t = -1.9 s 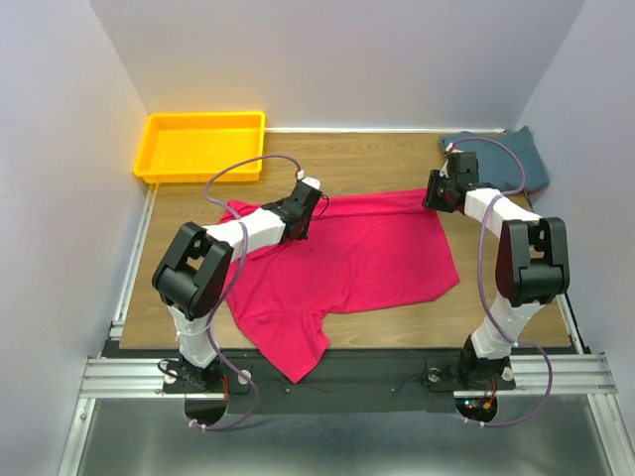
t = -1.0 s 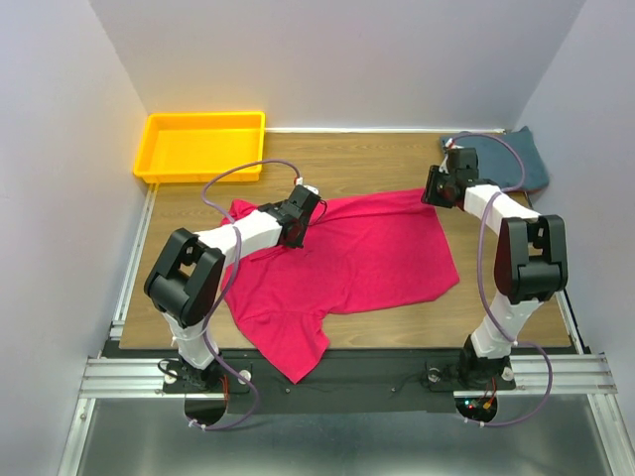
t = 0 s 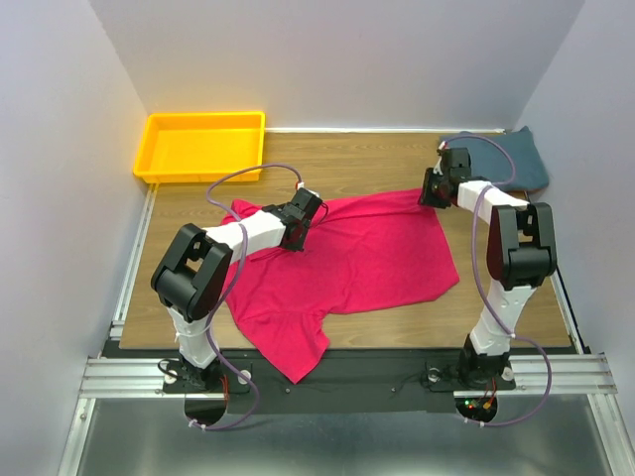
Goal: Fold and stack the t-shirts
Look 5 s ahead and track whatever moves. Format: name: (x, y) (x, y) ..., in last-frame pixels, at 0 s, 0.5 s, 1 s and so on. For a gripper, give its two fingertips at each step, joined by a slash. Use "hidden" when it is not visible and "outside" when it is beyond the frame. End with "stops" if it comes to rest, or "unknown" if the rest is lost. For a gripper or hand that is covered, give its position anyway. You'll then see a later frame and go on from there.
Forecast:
robot's left gripper: (289, 246)/(289, 246) (289, 246)/(289, 246) (290, 246)/(290, 246) (271, 228)/(292, 231) (241, 213)/(252, 211) (227, 216)/(235, 213) (231, 203)/(243, 198) (221, 209)/(243, 199) (227, 283)/(257, 270) (231, 300)/(254, 282) (236, 303)/(249, 294)
robot's right gripper: (418, 202)/(424, 203) (418, 207)/(420, 208) (418, 214)/(419, 215) (421, 211)/(423, 211) (415, 186)/(417, 186) (422, 192)/(424, 193) (422, 185)/(425, 187) (433, 188)/(450, 195) (435, 245)/(453, 254) (434, 254)/(456, 268) (438, 265)/(452, 274)

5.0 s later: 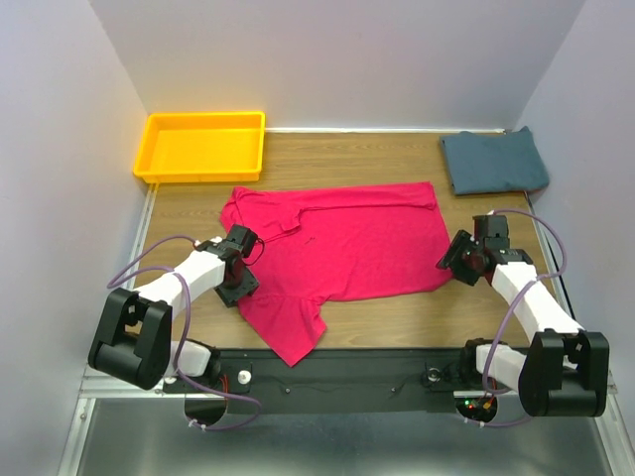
robot's left gripper: (236, 303)/(249, 294) (244, 299)/(248, 296) (245, 295)/(250, 292) (246, 291)/(251, 289) stops
robot's right gripper: (438, 265)/(452, 274) (440, 275)/(451, 284) (445, 278)/(452, 283) (444, 266)/(450, 271) (427, 244)/(433, 248) (432, 251)/(451, 263) (435, 266)/(454, 280) (429, 259)/(447, 273) (423, 248)/(440, 262) (411, 237)/(429, 250) (409, 240)/(428, 252)

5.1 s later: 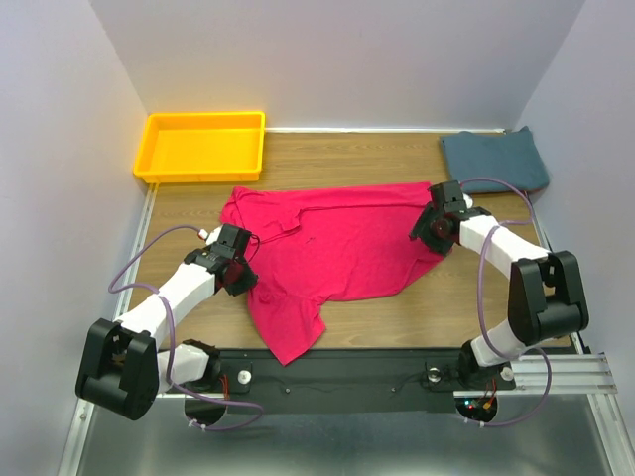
robot's left gripper: (248, 287)/(252, 285) (248, 287)/(252, 284) (248, 287)/(252, 284) (248, 287)/(252, 284) (248, 287)/(252, 284) (248, 283)/(252, 280) (243, 292)/(252, 283) (236, 306)/(253, 292) (234, 306)/(251, 293) (244, 298)/(245, 297) (241, 288)/(241, 288)
robot's right gripper: (414, 239)/(430, 248) (433, 252)/(441, 256) (432, 254)/(439, 259) (432, 255)/(438, 258) (437, 257)/(437, 257) (447, 261)/(447, 261) (460, 273)/(460, 273) (460, 274)/(460, 274) (458, 270)/(458, 270) (460, 270)/(460, 270) (462, 263)/(462, 263)

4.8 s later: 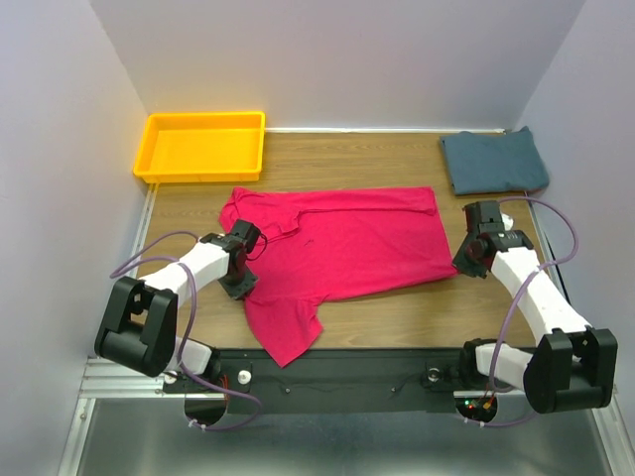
red t-shirt: (329, 254) (328, 244) (326, 240) stops
robot's left gripper: (243, 297)/(244, 296) (239, 272)/(239, 272) (237, 265)/(238, 265) (224, 263)/(251, 252) (234, 234)/(260, 225) (253, 230)/(279, 222) (230, 253)/(257, 242) (240, 303)/(266, 293) (252, 310)/(272, 303) (265, 309)/(265, 309) (265, 299)/(265, 299)
robot's right gripper: (463, 270)/(463, 270) (456, 249)/(456, 249) (450, 241)/(450, 241) (436, 232)/(449, 236) (411, 216)/(423, 221) (429, 229)/(440, 235) (438, 214)/(450, 220) (337, 270)/(349, 271) (309, 294)/(321, 293) (305, 294)/(314, 294) (310, 292)/(310, 292)

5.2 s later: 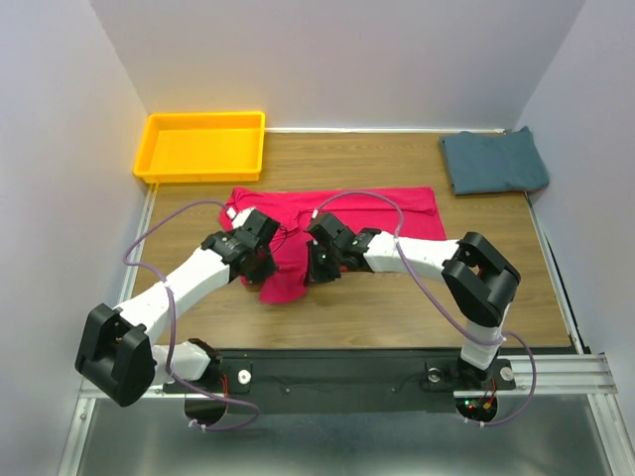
robot's left gripper: (269, 274)/(269, 274) (270, 242)/(270, 242) (274, 217)/(274, 217) (261, 210)/(280, 209) (231, 230)/(248, 225) (238, 257)/(245, 254) (225, 265)/(232, 262) stops
robot's right gripper: (307, 282)/(307, 282) (312, 242)/(312, 242) (314, 236)/(314, 236) (315, 221)/(323, 222) (306, 225)/(319, 217) (290, 236)/(305, 217) (295, 239)/(310, 219) (299, 220)/(315, 201) (329, 195)/(351, 185) (283, 230)/(300, 208) (274, 237)/(289, 213)

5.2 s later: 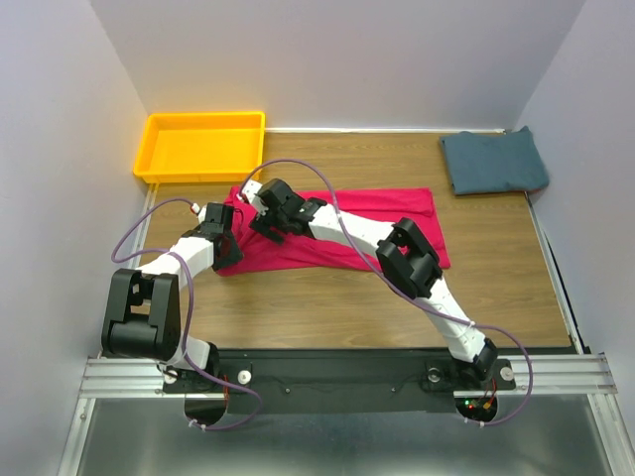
robot's left gripper: (224, 264)/(234, 260) (225, 264)/(234, 260) (223, 264)/(237, 258) (228, 247)/(252, 240) (234, 248)/(260, 243) (226, 255)/(251, 249) (226, 256)/(250, 250) (228, 261)/(250, 256) (228, 262)/(250, 257) (229, 262)/(252, 256) (265, 229)/(290, 226)
robot's right gripper: (276, 230)/(290, 205) (280, 206)/(295, 182) (320, 198)/(341, 181) (416, 200)/(434, 200) (435, 229)/(444, 232) (435, 246)/(443, 249) (438, 251)/(438, 251) (440, 229)/(440, 229) (442, 220)/(442, 220) (437, 219)/(446, 222) (438, 239)/(446, 242)

